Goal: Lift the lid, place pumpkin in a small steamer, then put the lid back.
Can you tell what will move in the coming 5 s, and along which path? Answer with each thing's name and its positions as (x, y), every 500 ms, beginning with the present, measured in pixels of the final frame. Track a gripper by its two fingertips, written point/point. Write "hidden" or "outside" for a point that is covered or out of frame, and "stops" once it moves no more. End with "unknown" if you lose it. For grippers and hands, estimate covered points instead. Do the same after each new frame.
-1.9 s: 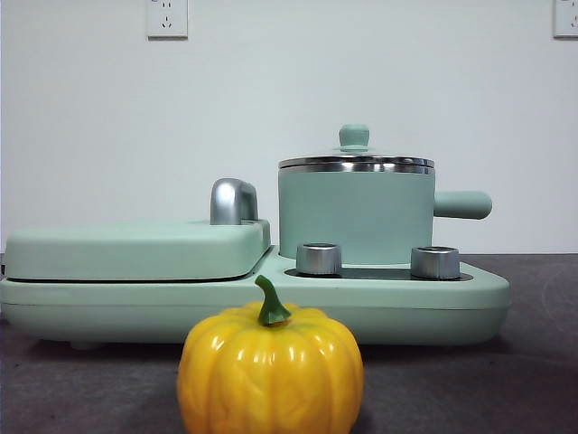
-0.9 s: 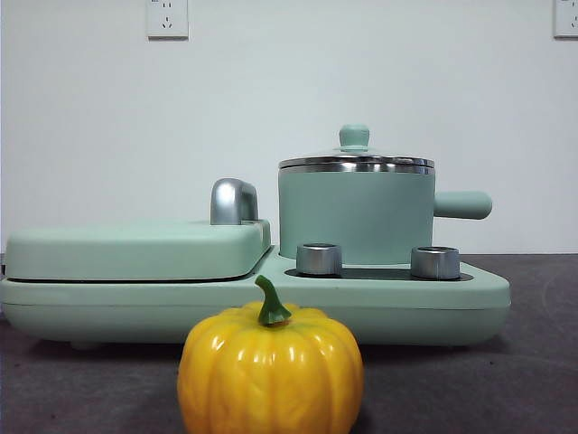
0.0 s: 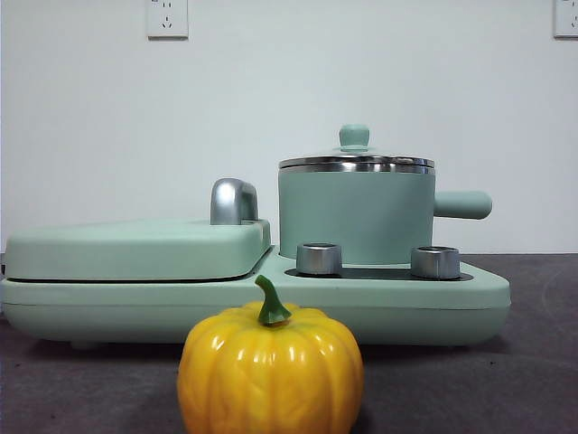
glass lid with green knob: (356, 156) (356, 156) (356, 156) (356, 156) (356, 156) (356, 156) (356, 156) (356, 156) (356, 154) (356, 153) (351, 119)
left gripper: outside outside outside outside outside (364, 78)/(327, 90) (374, 113)/(339, 122) (379, 139)/(347, 142) (378, 141)/(357, 143) (376, 140)/(362, 141) (370, 100)/(357, 103)

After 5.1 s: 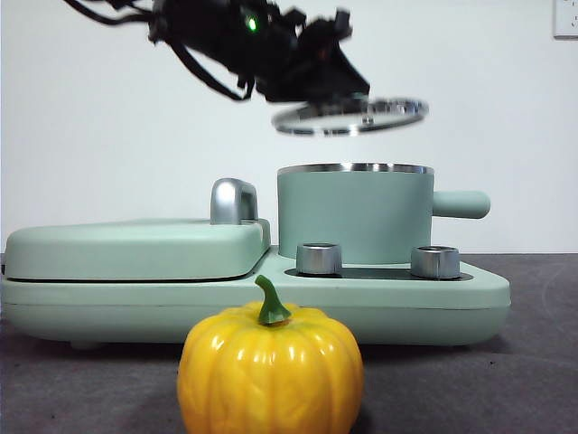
glass lid with green knob: (350, 110) (329, 87) (288, 49) (190, 42) (126, 36) (103, 40) stops
yellow toy pumpkin: (270, 373) (270, 373) (270, 373) (270, 373) (270, 373) (270, 373) (270, 373) (270, 373) (266, 374) (294, 285) (374, 129)
left gripper: (368, 89)/(356, 93) (349, 63)/(336, 68) (309, 19)/(295, 24) (212, 8)/(193, 15) (149, 1)/(130, 9) (130, 7)/(110, 14) stops
right gripper: outside outside outside outside (482, 51)/(497, 67) (361, 140)/(374, 151) (299, 288)/(331, 275) (272, 358)/(313, 332) (269, 391)/(309, 363) (286, 263)/(349, 257) (350, 91)/(423, 115)

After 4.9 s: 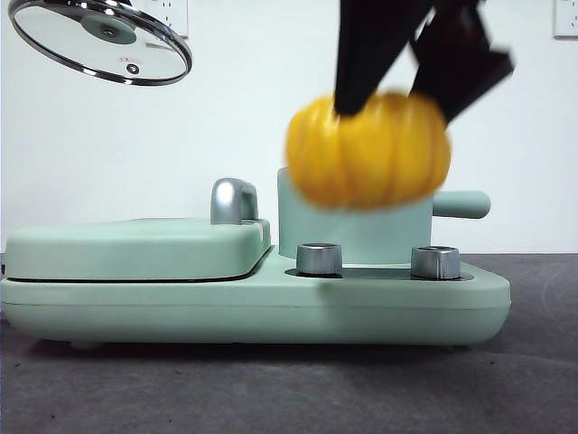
glass lid with green knob: (100, 39) (101, 38) (101, 38) (101, 38) (101, 38) (101, 38) (101, 38) (102, 38) (109, 37) (130, 30) (194, 35)
yellow toy pumpkin: (368, 150) (394, 48) (379, 85) (359, 153) (352, 205) (352, 223) hidden hidden hidden hidden hidden
left gripper: (129, 5)/(107, 13) (130, 5)/(108, 12) (130, 5)/(108, 12) (130, 5)/(108, 12) (130, 5)/(108, 12) (130, 5)/(108, 12) (130, 5)/(108, 12) (130, 4)/(109, 12) (137, 2)/(115, 9) (157, 0)/(136, 4) (218, 7)/(199, 10)
right gripper: (345, 111)/(420, 132) (368, 15)/(435, 49) (355, 66)/(417, 76) (336, 143)/(388, 142) (330, 199)/(377, 195) (331, 217)/(376, 213) (328, 200)/(379, 198) (338, 89)/(385, 97) (384, 77)/(429, 86) (453, 73)/(498, 84) (533, 69)/(564, 82)

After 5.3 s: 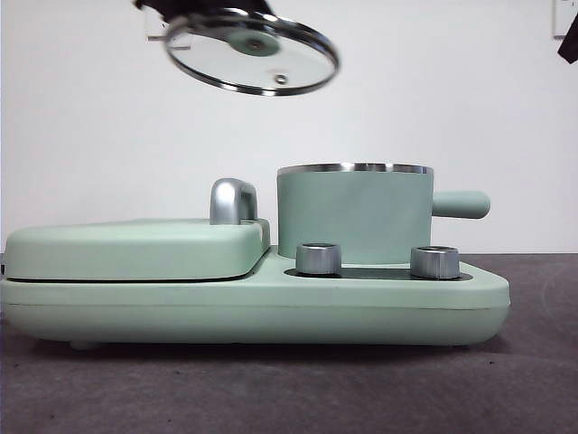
glass lid with green knob: (252, 52) (318, 81) (341, 103) (352, 129) (357, 138) (356, 152) stops
left gripper: (273, 17)/(256, 24) (341, 56)/(326, 60) (358, 80)/(345, 84) (369, 109)/(356, 113) (376, 121)/(363, 123) (376, 138)/(363, 140) (377, 140)/(364, 142) (377, 141)/(356, 143) (365, 113)/(335, 120) (308, 67)/(276, 81) (213, 49)/(172, 70)
right gripper: (565, 59)/(576, 72) (570, 62)/(576, 76) (570, 62)/(576, 76) (569, 66)/(576, 80) (567, 73)/(576, 86) (566, 75)/(576, 89) (566, 75)/(576, 89) (566, 75)/(576, 89) (565, 74)/(576, 87) (558, 69)/(576, 84) (546, 66)/(576, 82)

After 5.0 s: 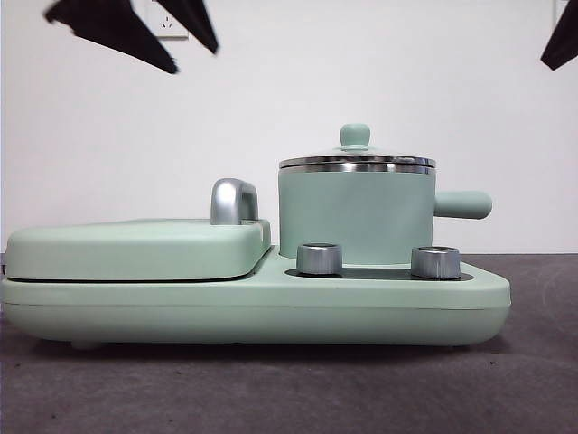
left gripper: (216, 50)/(175, 71) (131, 64)/(87, 85) (68, 79)/(20, 103) (44, 85)/(15, 102) (29, 89)/(23, 97) outside outside outside outside outside outside
right gripper: (547, 65)/(576, 81) (487, 88)/(538, 106) (464, 105)/(510, 120) (463, 103)/(491, 113) (464, 98)/(471, 101) (464, 98)/(471, 101) (464, 98)/(471, 101) (464, 98)/(471, 101) (474, 89)/(482, 93) (489, 77)/(496, 80) outside

